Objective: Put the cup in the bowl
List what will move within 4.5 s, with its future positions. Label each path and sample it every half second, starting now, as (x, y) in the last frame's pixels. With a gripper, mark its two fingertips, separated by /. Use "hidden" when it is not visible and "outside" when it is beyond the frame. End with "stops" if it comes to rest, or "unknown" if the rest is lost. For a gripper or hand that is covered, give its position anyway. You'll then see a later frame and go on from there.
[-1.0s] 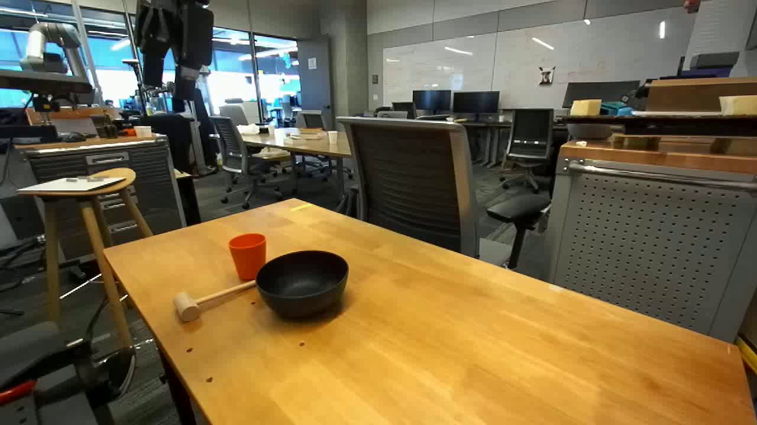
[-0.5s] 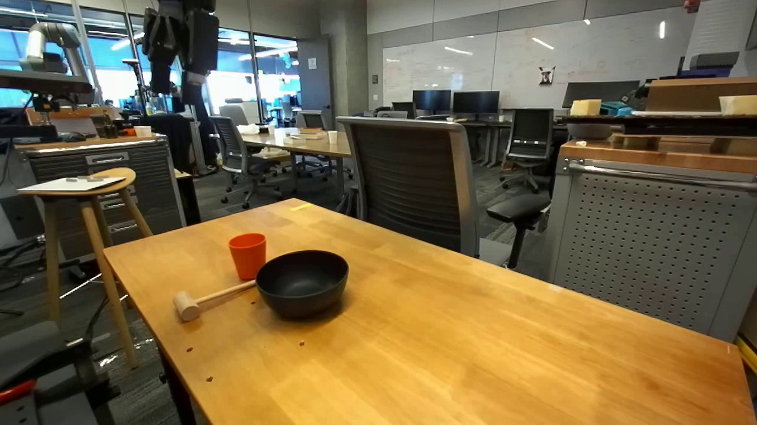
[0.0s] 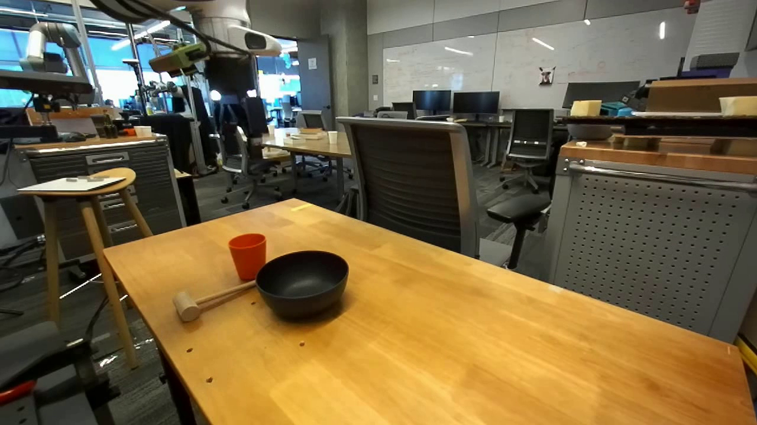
orange cup: (248, 256) (248, 257) (248, 257) (253, 254) (278, 237) (303, 219) (300, 236) (290, 260) (284, 276) (284, 276)
gripper: (257, 158)/(234, 155) (268, 205)/(249, 203) (256, 245)/(242, 239) (257, 265)/(250, 260) (262, 255)/(261, 254) (296, 225)/(296, 224) (324, 227)/(324, 226) (281, 269)/(282, 268) (293, 274)/(293, 264) (290, 181)/(275, 174)

